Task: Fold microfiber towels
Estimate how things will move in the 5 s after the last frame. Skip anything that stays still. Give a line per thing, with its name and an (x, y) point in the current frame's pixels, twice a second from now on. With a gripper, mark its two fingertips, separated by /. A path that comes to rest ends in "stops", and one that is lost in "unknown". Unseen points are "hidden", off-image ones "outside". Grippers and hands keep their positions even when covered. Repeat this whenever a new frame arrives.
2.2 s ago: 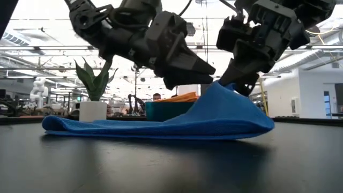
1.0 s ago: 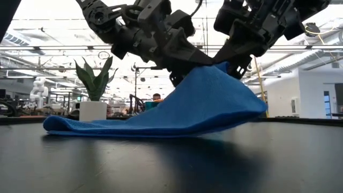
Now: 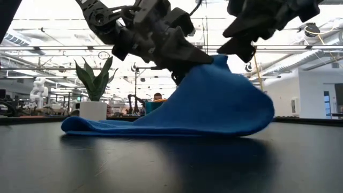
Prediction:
blue microfiber towel: (192, 107) (188, 98) (190, 91) (187, 94) (187, 94) (200, 75) (216, 36) (206, 35) (191, 74) (178, 106) (177, 108)
left gripper: (213, 60)/(212, 61) (209, 38)/(207, 40) (205, 31)/(204, 33) (204, 37)/(203, 39) (204, 38)/(202, 39) (203, 36)/(202, 38) outside outside outside (151, 72)/(151, 73) (140, 89)/(140, 88)
right gripper: (223, 35)/(217, 51) (236, 51)/(246, 61) (246, 51)/(247, 73) (241, 72)/(239, 85) (231, 84)/(234, 86) (234, 76)/(236, 77) outside outside outside (209, 67)/(211, 68) (210, 73)/(212, 75)

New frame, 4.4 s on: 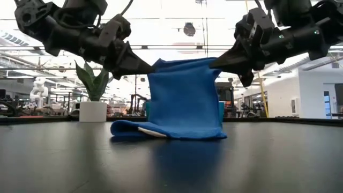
blue microfiber towel: (178, 106) (178, 107) (177, 109) (178, 128) (178, 128) (179, 128) (180, 128) (181, 123) (182, 108) (184, 93) (179, 95)
left gripper: (154, 69)/(153, 70) (142, 86)/(142, 85) (130, 102)/(131, 100) (137, 90)/(140, 88) (161, 85)/(163, 96) (165, 100)/(168, 106) (169, 114)/(174, 117) (171, 114)/(176, 113) (171, 90)/(172, 90) (170, 65)/(169, 66) (168, 70)/(165, 78)
right gripper: (209, 65)/(211, 66) (210, 72)/(212, 74) (210, 79)/(213, 81) (222, 70)/(211, 87) (206, 103)/(209, 115) (215, 111)/(218, 119) (224, 118)/(228, 124) (224, 113)/(228, 117) (213, 89)/(216, 91) (202, 64)/(204, 65) (197, 69)/(199, 78)

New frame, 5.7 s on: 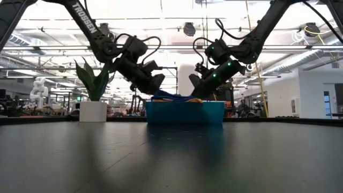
left gripper: (165, 76)/(160, 94) (152, 45)/(149, 56) (139, 14)/(138, 18) (118, 10)/(119, 11) (94, 22)/(93, 24) (83, 38)/(82, 40) (81, 45)/(81, 46) stops
right gripper: (190, 76)/(191, 96) (200, 47)/(201, 60) (210, 18)/(211, 24) (228, 14)/(229, 17) (251, 29)/(252, 31) (261, 43)/(262, 44) (262, 48)/(262, 50) stops

